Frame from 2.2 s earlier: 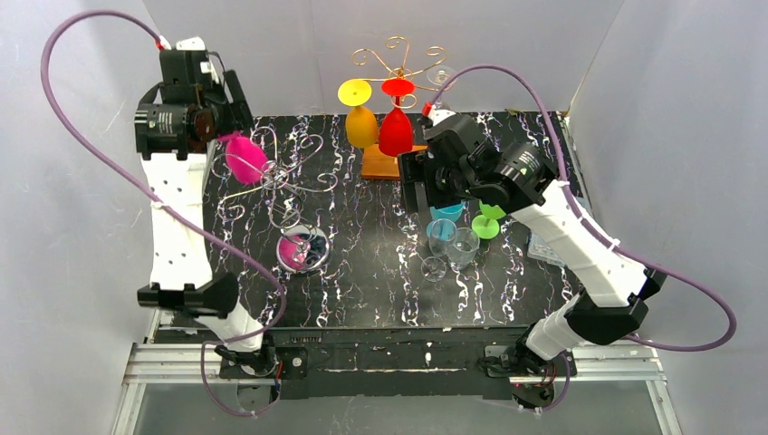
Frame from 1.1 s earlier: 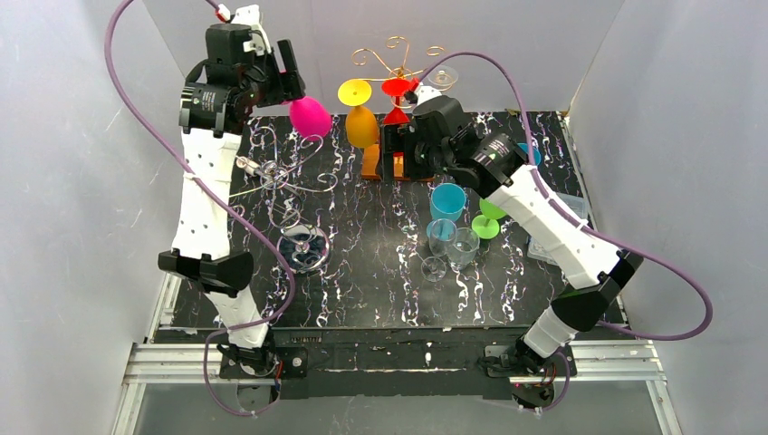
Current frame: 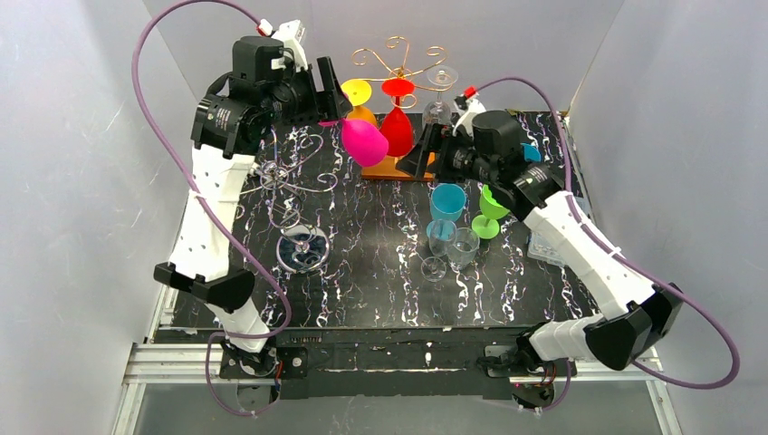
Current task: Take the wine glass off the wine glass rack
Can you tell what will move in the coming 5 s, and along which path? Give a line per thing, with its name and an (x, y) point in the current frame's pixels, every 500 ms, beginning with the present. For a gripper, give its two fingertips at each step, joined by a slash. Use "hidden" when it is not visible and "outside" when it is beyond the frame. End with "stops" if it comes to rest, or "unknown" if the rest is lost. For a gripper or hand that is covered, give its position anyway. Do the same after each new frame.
pink wine glass: (358, 137) (374, 143) (388, 143) (400, 133) (435, 133) (497, 154) (527, 214) (521, 246) (514, 252) stops
robot's left gripper: (322, 106)/(350, 104) (334, 111)/(360, 106) (345, 121)/(367, 112) (344, 121)/(367, 109) (297, 137)/(330, 130) (277, 148)/(314, 145) (291, 152)/(326, 151) (316, 161)/(350, 166) (354, 182)/(388, 194) (363, 215)/(399, 231) (349, 253)/(383, 267)
robot's right gripper: (398, 164)/(427, 167) (404, 147)/(414, 161) (408, 133)/(405, 147) (417, 118)/(417, 118) (432, 107)/(432, 108) (492, 144)/(492, 144) (521, 209)/(521, 209) (502, 236)/(502, 236) (499, 240)/(502, 241) (494, 237)/(507, 241) (488, 217)/(519, 227)

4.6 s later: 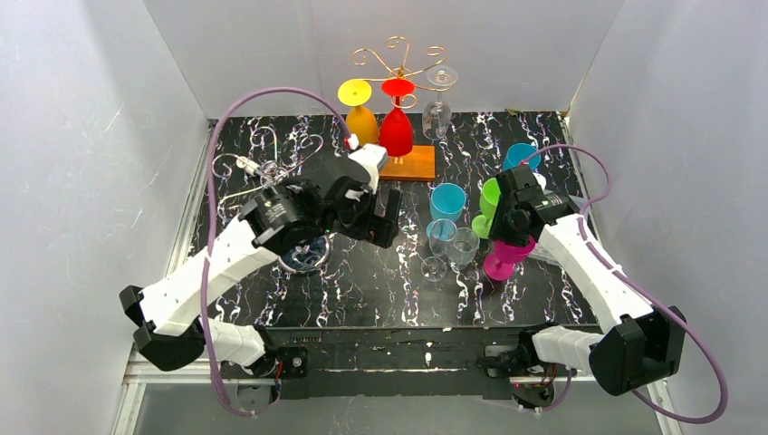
silver wire glass rack: (281, 198) (281, 198) (281, 198) (281, 198) (281, 198) (267, 198) (234, 197) stops
robot's left gripper: (363, 214)/(399, 230) (349, 253)/(383, 267) (349, 257)/(382, 271) (333, 259)/(365, 271) (332, 261)/(363, 272) (338, 259)/(369, 267) (323, 253)/(355, 255) (292, 242)/(324, 239) (301, 227)/(335, 229) (318, 208)/(352, 213) (329, 167)/(366, 166)
robot's right gripper: (494, 237)/(507, 241) (488, 218)/(519, 227) (489, 210)/(521, 220) (487, 210)/(520, 219) (487, 210)/(520, 219) (487, 210)/(520, 219) (485, 210)/(518, 218) (481, 209)/(515, 216) (481, 207)/(515, 215) (482, 205)/(517, 213) (484, 199)/(520, 207)

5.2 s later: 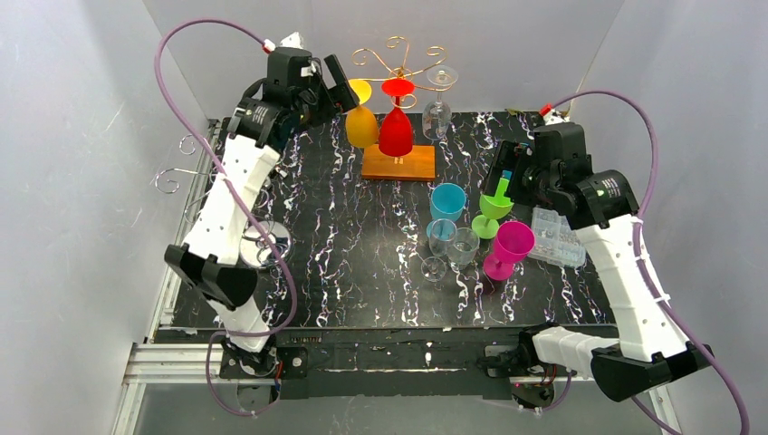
robot's left gripper: (325, 111)/(358, 97) (342, 114)/(365, 95) (375, 109)/(389, 91) (384, 99)/(394, 86) (388, 91)/(393, 83) (392, 90)/(394, 87) stops

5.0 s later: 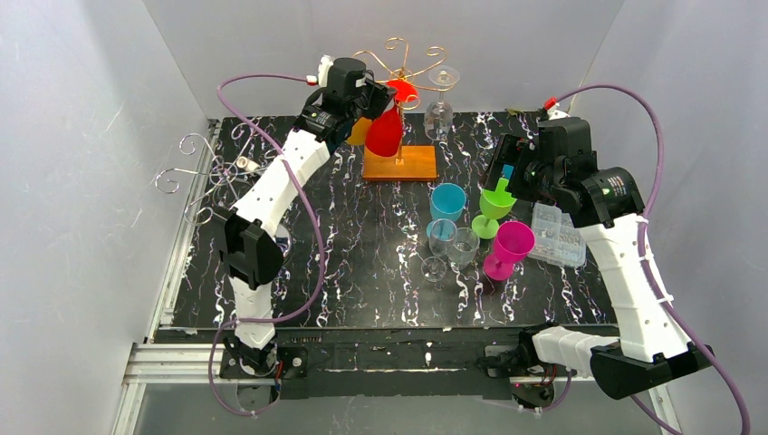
red wine glass: (388, 123) (389, 123) (391, 123) (389, 121) (388, 119) (391, 122) (393, 124) (394, 125) (388, 129) (388, 134) (410, 176)

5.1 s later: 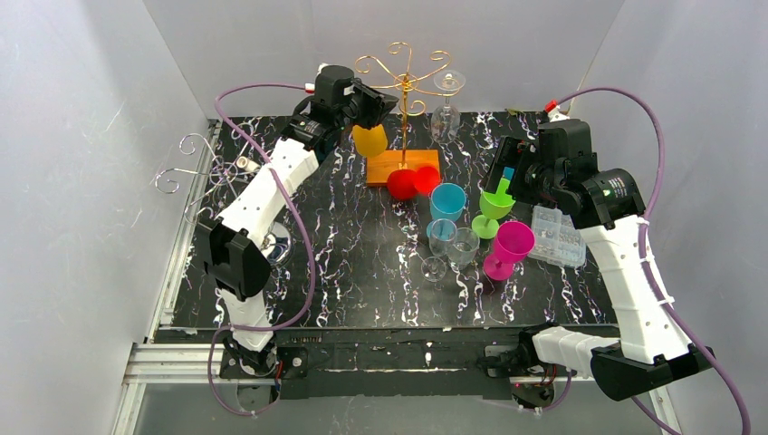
red wine glass: (413, 183) (391, 218) (353, 234) (313, 257) (306, 267) stops
blue wine glass: (445, 210) (429, 210) (394, 219) (362, 263) (348, 290) (354, 281) (367, 260) (381, 242) (390, 230) (380, 242) (369, 257)
robot's left gripper: (395, 100)/(396, 98) (399, 92)/(402, 86) (387, 89)/(396, 80) (339, 112)/(351, 100) (343, 108)/(351, 97) (350, 110)/(354, 104) (355, 100)/(355, 100) (353, 98)/(353, 98) (352, 92)/(352, 92) (359, 91)/(359, 91) (365, 88)/(365, 88)

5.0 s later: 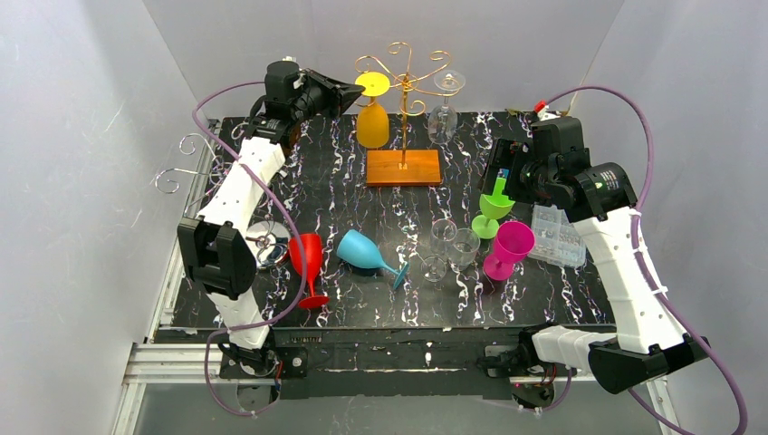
yellow wine glass: (373, 113) (379, 115) (377, 126) (375, 131) (377, 113) (388, 105) (408, 103) (430, 106) (410, 180) (393, 206) (391, 217)
blue wine glass: (370, 256) (359, 271) (356, 276) (360, 270) (366, 262) (359, 271) (360, 270) (364, 265) (367, 260) (365, 264) (360, 270)
robot's left gripper: (363, 88)/(363, 88) (369, 91)/(369, 91) (365, 99)/(365, 99) (350, 118)/(350, 118) (339, 105)/(339, 105) (331, 89)/(331, 89) (340, 87)/(340, 87) (359, 132)/(340, 101) (311, 172)/(330, 151) (294, 185)/(322, 169) (290, 188)/(321, 175)
robot's right gripper: (478, 186)/(517, 193) (476, 185)/(514, 192) (465, 176)/(500, 184) (435, 156)/(462, 167) (402, 152)/(420, 166) (408, 122)/(408, 137) (411, 111)/(406, 117) (421, 111)/(421, 111) (426, 126)/(426, 126) (388, 197)/(388, 197) (376, 216)/(377, 216)

